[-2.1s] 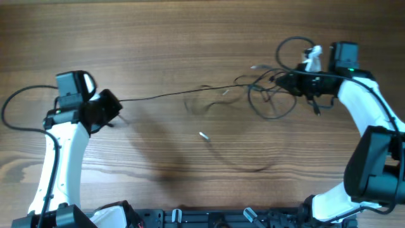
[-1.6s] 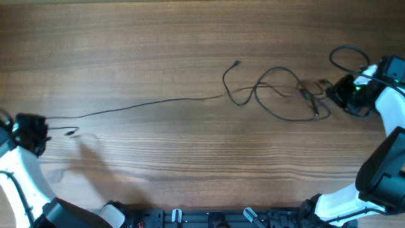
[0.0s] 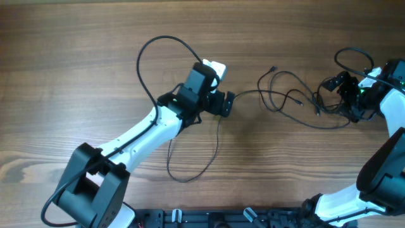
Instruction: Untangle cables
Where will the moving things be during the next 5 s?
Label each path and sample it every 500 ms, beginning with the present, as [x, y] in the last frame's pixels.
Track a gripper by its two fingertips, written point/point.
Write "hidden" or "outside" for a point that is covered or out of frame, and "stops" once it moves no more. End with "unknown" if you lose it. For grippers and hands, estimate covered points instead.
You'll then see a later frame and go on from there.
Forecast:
long black cable: [216, 129] [211, 122] [172, 93] [72, 42] [51, 68] [49, 80] stops
thin black cable: [321, 99] [320, 99] [315, 98] [307, 96] [307, 96] [309, 97] [315, 98] [301, 96] [254, 92] [263, 89] [263, 89]
thick black USB cable: [299, 101] [299, 101] [299, 101] [299, 101] [299, 101] [299, 101] [299, 101] [288, 99] [250, 92] [252, 99] [256, 99]
robot's left gripper: [207, 87]/[233, 98] [219, 111]/[228, 119] [151, 36]/[151, 36] [28, 4]/[28, 4] [34, 83]/[54, 63] [64, 39]/[88, 23] [214, 81]/[241, 83] [212, 82]/[240, 80] [146, 70]/[171, 55] [188, 72]/[215, 65] [245, 94]/[263, 90]
robot's right gripper: [323, 85]/[339, 107] [322, 86]/[338, 108] [305, 67]/[327, 81] [243, 85]/[270, 87] [242, 84]/[269, 88] [252, 83]/[277, 92] [342, 98]/[356, 109] [312, 99]/[313, 99] [229, 86]/[232, 86] [305, 79]/[338, 97] [315, 81]/[342, 105]

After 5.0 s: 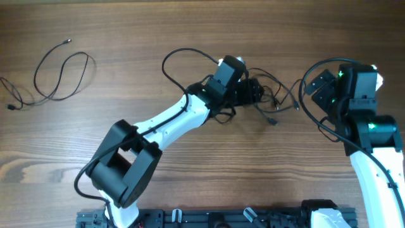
thin black cable: [263, 89] [263, 89] [263, 90] [263, 91] [243, 84] [223, 76] [196, 61] [170, 46] [169, 46] [169, 46] [160, 46]
thick black USB cable: [256, 99] [256, 99] [256, 99] [256, 99] [260, 91] [260, 85] [245, 84] [231, 84] [229, 83] [233, 82] [271, 92]
robot's left gripper: [246, 95]/[265, 92] [244, 112]/[252, 84] [220, 92]/[247, 80] [233, 89]/[246, 113] [249, 101]/[250, 110] [230, 64]/[230, 64] [199, 47]/[199, 47] [168, 35]/[168, 35] [168, 35]/[168, 35] [168, 35]/[168, 35] [158, 37]/[158, 37]
robot's right gripper: [317, 80]/[343, 104] [312, 85]/[339, 107] [307, 87]/[335, 108] [305, 90]/[333, 111] [305, 90]/[333, 111] [277, 87]/[299, 107] [297, 78]/[299, 79] [235, 95]/[247, 84] [226, 85]/[237, 70] [219, 94]/[220, 94] [285, 94]/[308, 106]

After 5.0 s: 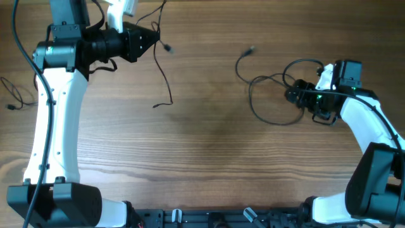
long black cable: [49, 80] [49, 80] [49, 80] [46, 79] [42, 78] [38, 79] stops
thin black cable: [160, 46] [124, 37] [124, 59] [123, 63] stops
thick black USB cable: [271, 92] [271, 92] [271, 92] [271, 92] [271, 92] [271, 92] [271, 92] [254, 84] [187, 79] [57, 124] [72, 128]
robot's left gripper: [158, 37]/[158, 37] [108, 2]/[109, 2] [129, 50]/[131, 50] [94, 68]/[94, 68] [68, 78]/[68, 78] [104, 24]/[127, 13] [246, 70]/[258, 95] [254, 91]/[255, 92] [171, 31]/[171, 31] [48, 108]/[48, 108] [45, 122]/[46, 122]
robot's right gripper: [285, 94]/[308, 106] [280, 93]/[303, 107] [280, 93]/[303, 107] [280, 94]/[303, 108] [280, 94]/[303, 109] [308, 79]/[330, 101] [315, 93]/[341, 115] [314, 98]/[340, 119] [314, 97]/[340, 118] stops

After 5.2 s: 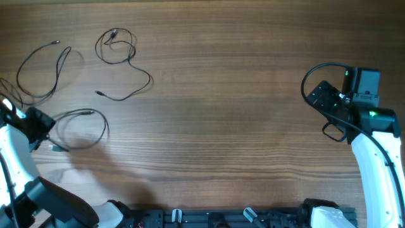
robot's left gripper: [42, 135]/[51, 122] [75, 116]/[86, 90] [101, 82]/[136, 78] [99, 178]/[138, 181] [99, 199]/[139, 206] [93, 136]/[133, 141] [104, 119]/[138, 120] [110, 122]/[141, 121] stops
robot's right gripper: [314, 94]/[340, 116] [312, 93]/[338, 115] [304, 76]/[329, 96] [329, 3]/[351, 18] outside/[361, 9] outside/[389, 6] [376, 11]/outside [378, 13]/outside [382, 19]/outside [395, 66]/outside [398, 72]/outside

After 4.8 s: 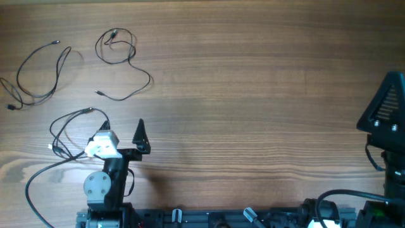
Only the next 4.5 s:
robot's right gripper: [397, 70]/outside [394, 87]/outside outside [387, 216]/outside [312, 108]/[338, 109] [296, 113]/[322, 116] [289, 118]/[325, 114] stops

